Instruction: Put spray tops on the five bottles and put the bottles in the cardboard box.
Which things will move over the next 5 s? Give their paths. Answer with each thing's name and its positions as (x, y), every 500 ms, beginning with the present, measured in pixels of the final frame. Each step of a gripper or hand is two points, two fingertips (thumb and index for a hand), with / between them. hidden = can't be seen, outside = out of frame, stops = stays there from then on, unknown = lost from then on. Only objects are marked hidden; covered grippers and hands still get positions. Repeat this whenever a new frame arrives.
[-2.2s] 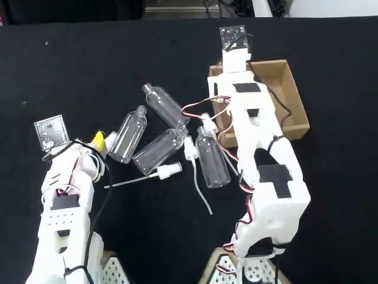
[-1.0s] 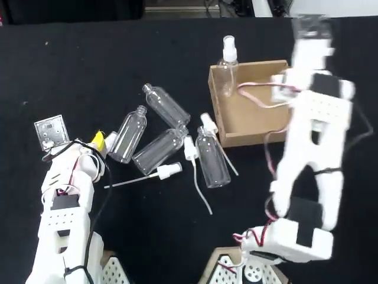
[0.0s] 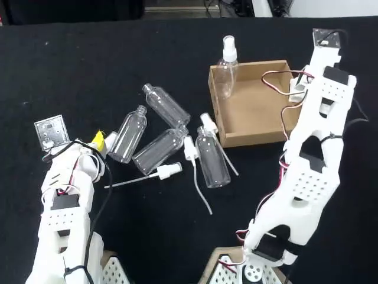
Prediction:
clear bottle with spray top: (227, 70) (234, 68) stops
right gripper: (299, 102)/(315, 105) (305, 108)/(317, 111) (305, 111)/(318, 114) (305, 108)/(319, 112) (304, 105)/(320, 109) (313, 85)/(331, 90) (301, 89)/(321, 93) (207, 133)/(232, 126) (203, 142)/(229, 135) (200, 152)/(226, 145) (197, 161)/(224, 154)

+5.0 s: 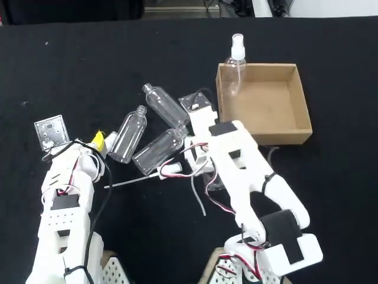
clear plastic bottle: (211, 160) (214, 162) (252, 180) (299, 203) (315, 214) (315, 215) hidden hidden (324, 192) (344, 170) (347, 167)
right gripper: (197, 161)/(224, 154) (202, 161)/(228, 154) (239, 176)/(265, 172) (285, 194)/(310, 194) (302, 197)/(331, 199) (300, 194)/(332, 197) (301, 193)/(330, 198) (302, 194)/(327, 199) (305, 181)/(332, 184) (331, 164)/(357, 167) (332, 163)/(359, 167)

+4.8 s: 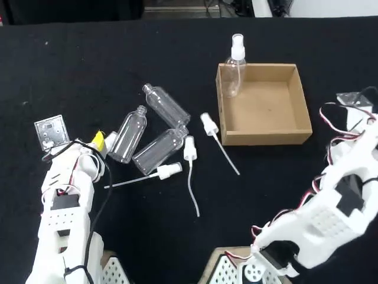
clear plastic bottle: (347, 170) (348, 164) (350, 163) (352, 162) (336, 159) (259, 151) (219, 152) (217, 158) stops
white spray top with tube: (149, 176) (149, 176) (149, 176) (149, 176) (149, 176) (149, 176) (149, 176) (149, 176) (149, 177) (150, 179) (151, 184)
left gripper: (96, 133)/(100, 131) (96, 133)/(100, 131) (96, 133)/(100, 131) (96, 133)/(100, 131) (97, 135)/(101, 132) (98, 140)/(102, 138) (95, 137)/(101, 135) (90, 139)/(102, 142) (92, 134)/(108, 141) (100, 138)/(116, 145) (100, 148)/(115, 157)
right gripper: (332, 165)/(358, 169) (333, 160)/(360, 164) (335, 157)/(363, 161) (338, 153)/(365, 158) (324, 147)/(352, 151) (248, 134)/(280, 135) (199, 145)/(230, 135) (197, 151)/(227, 140) stops

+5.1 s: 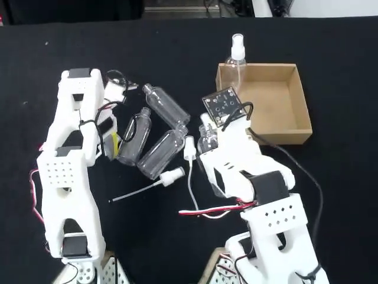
clear plastic bottle: (216, 161) (216, 161) (216, 161) (216, 161) (216, 161) (213, 160) (195, 153) (177, 147) (184, 138) (194, 130) (190, 131)
white spray top with tube: (99, 154) (94, 155) (32, 170) (25, 176) (25, 175) (28, 172) (42, 157) (55, 142) (92, 100) (131, 61) (155, 66)
left gripper: (100, 150)/(114, 159) (99, 150)/(107, 156) (40, 165)/(49, 171) (33, 173)/(41, 179) (37, 168)/(44, 174) (42, 164)/(51, 169) (51, 138)/(60, 141) (59, 112)/(69, 112) (87, 69)/(99, 67) (119, 32)/(134, 28) (145, 37)/(164, 37)
right gripper: (196, 153)/(227, 143) (196, 153)/(227, 143) (196, 153)/(227, 143) (196, 153)/(227, 143) (196, 153)/(227, 143) (192, 152)/(223, 142) (174, 149)/(204, 134) (155, 145)/(186, 127) (164, 135)/(193, 119) (175, 126)/(204, 113) (171, 128)/(200, 114)

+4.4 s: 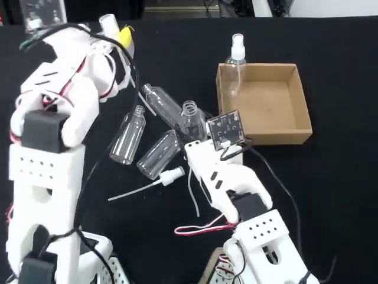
clear plastic bottle: (194, 130) (191, 130) (187, 131) (186, 132) (187, 133) (187, 132) (186, 132) (186, 132) (186, 132) (214, 125) (251, 102)
white spray top with tube: (126, 60) (150, 65) (174, 70) (184, 89) (187, 108) (184, 114) (184, 115) (183, 114) (182, 113) (214, 104) (255, 81)
left gripper: (114, 31)/(128, 27) (140, 36)/(158, 35) (165, 40)/(187, 44) (177, 62)/(200, 67) (172, 77)/(198, 83) (122, 61)/(162, 68) (152, 63)/(187, 75) (146, 66)/(181, 79) (125, 67)/(161, 78) (122, 98)/(151, 107) (128, 122)/(153, 133)
right gripper: (176, 125)/(205, 112) (172, 128)/(201, 114) (168, 130)/(197, 116) (168, 133)/(197, 117) (168, 134)/(197, 117) (167, 131)/(197, 116) (167, 131)/(197, 116) (167, 131)/(197, 116) (167, 131)/(197, 116) (196, 115)/(227, 106) (236, 88)/(268, 85)

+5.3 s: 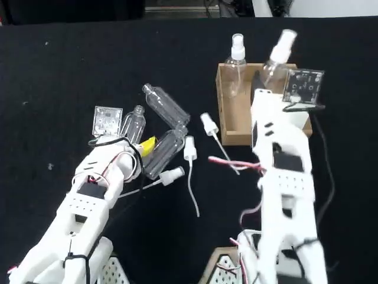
clear plastic bottle: (270, 84) (269, 83) (266, 80) (264, 78) (264, 80) (264, 80) (266, 81) (267, 84) (268, 86) (267, 87) (268, 89)
white spray top with tube: (276, 63) (274, 63) (272, 61) (270, 60) (268, 64) (268, 64) (270, 65) (273, 68) (272, 70) (272, 72) (273, 75)
right gripper: (257, 70)/(288, 71) (258, 68)/(285, 70) (256, 65)/(284, 68) (255, 64)/(282, 66) (253, 67)/(280, 68) (253, 68)/(280, 69) (256, 68)/(282, 70) (258, 70)/(285, 73) (257, 74)/(285, 77) (256, 75)/(285, 78) (257, 78)/(289, 82)
human hand: outside outside outside (315, 273)/(316, 263) (310, 274)/(310, 265) (305, 280)/(305, 272) (300, 282)/(300, 275) (297, 283)/(297, 277) outside outside outside

